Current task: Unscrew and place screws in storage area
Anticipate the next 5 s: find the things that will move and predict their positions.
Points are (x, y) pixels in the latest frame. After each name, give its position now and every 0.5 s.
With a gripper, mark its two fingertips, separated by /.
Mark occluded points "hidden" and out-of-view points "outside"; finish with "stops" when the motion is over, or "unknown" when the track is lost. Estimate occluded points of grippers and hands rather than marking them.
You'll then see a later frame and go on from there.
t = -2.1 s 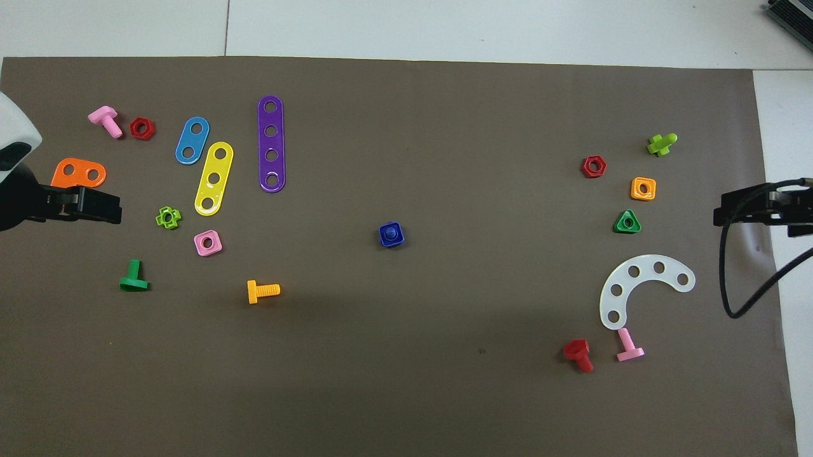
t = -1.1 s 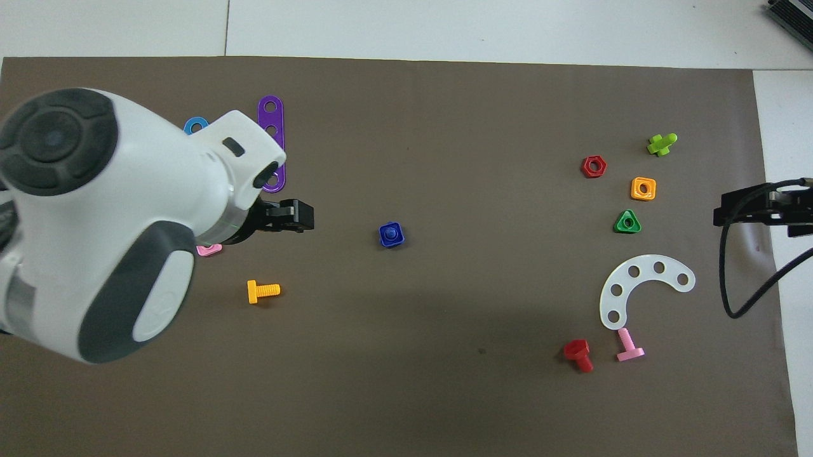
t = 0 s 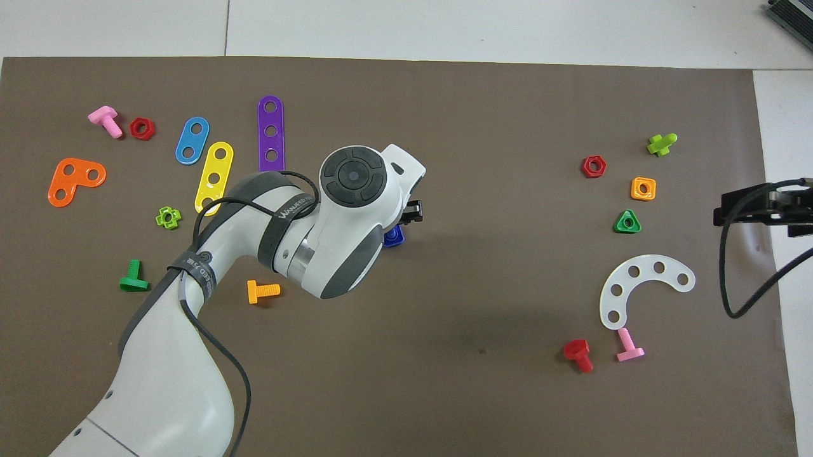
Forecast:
blue square nut: (391, 235) (391, 235) (391, 235) (391, 235) (391, 235) hidden hidden hidden hidden (362, 209) (311, 199)
robot's left gripper: (403, 217)/(362, 222) (404, 217)/(368, 223) (406, 226)/(372, 231) (405, 227)/(374, 232) (403, 229)/(374, 234) (401, 230)/(375, 234) (401, 231)/(379, 235) (401, 231)/(379, 235) (397, 228)/(374, 232) (367, 204)/(344, 208) (304, 197)/(281, 197)

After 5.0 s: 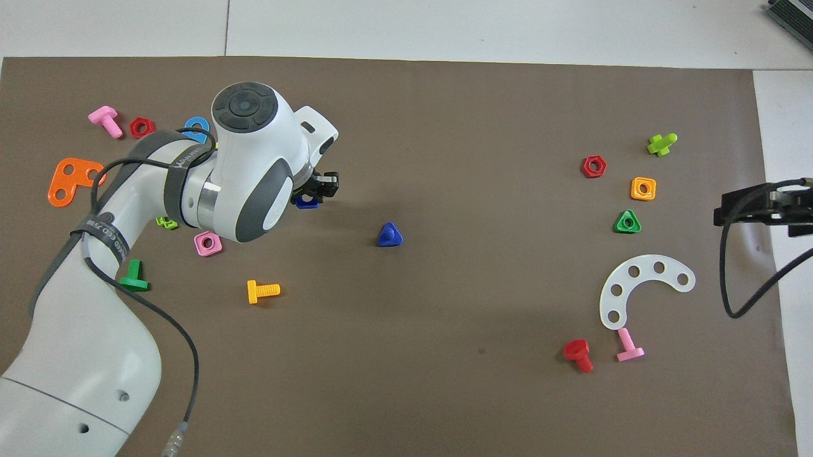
blue square nut: (306, 198) (263, 224) stops
blue triangular-head screw: (390, 236) (390, 236) (390, 236) (390, 236) hidden hidden hidden hidden hidden (527, 185) (579, 210)
robot's left gripper: (300, 199)/(277, 198) (272, 220)/(250, 217) (275, 225)/(238, 220) (229, 213)/(184, 206) (125, 203)/(69, 200) (97, 197)/(27, 196) (121, 197)/(52, 196) (126, 208)/(58, 209) (127, 218)/(60, 219) (123, 221)/(55, 222) (118, 221)/(50, 223)
robot's right gripper: (789, 225)/(719, 216) (641, 212)/(577, 210) (464, 215)/(412, 211) (415, 224)/(369, 224) (398, 232)/(370, 233) (401, 235)/(377, 236) (398, 235)/(380, 235) (399, 234)/(387, 234) (402, 225)/(392, 225) (537, 179)/(527, 178) (592, 207)/(582, 207)

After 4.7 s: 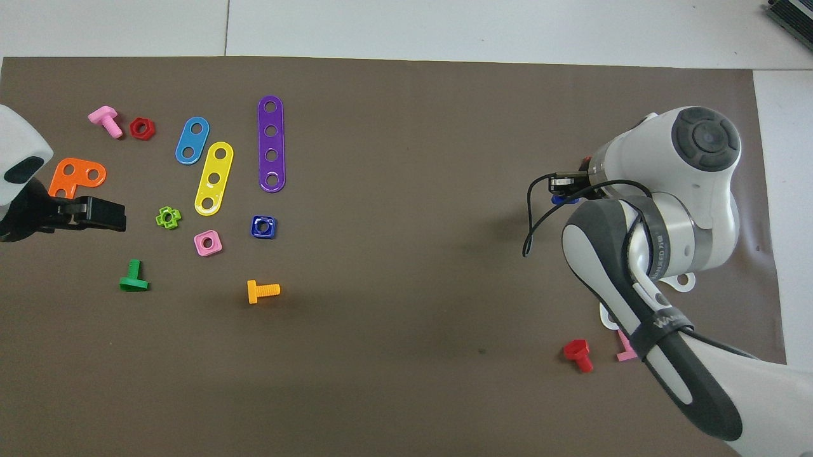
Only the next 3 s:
blue triangular-head screw: (567, 197) (588, 219) stops
robot's right gripper: (573, 192)/(563, 191) (597, 216)/(588, 216) (625, 196)/(584, 195) (713, 189)/(656, 178) (810, 223)/(734, 212) (795, 227)/(721, 220) (796, 227)/(721, 220)

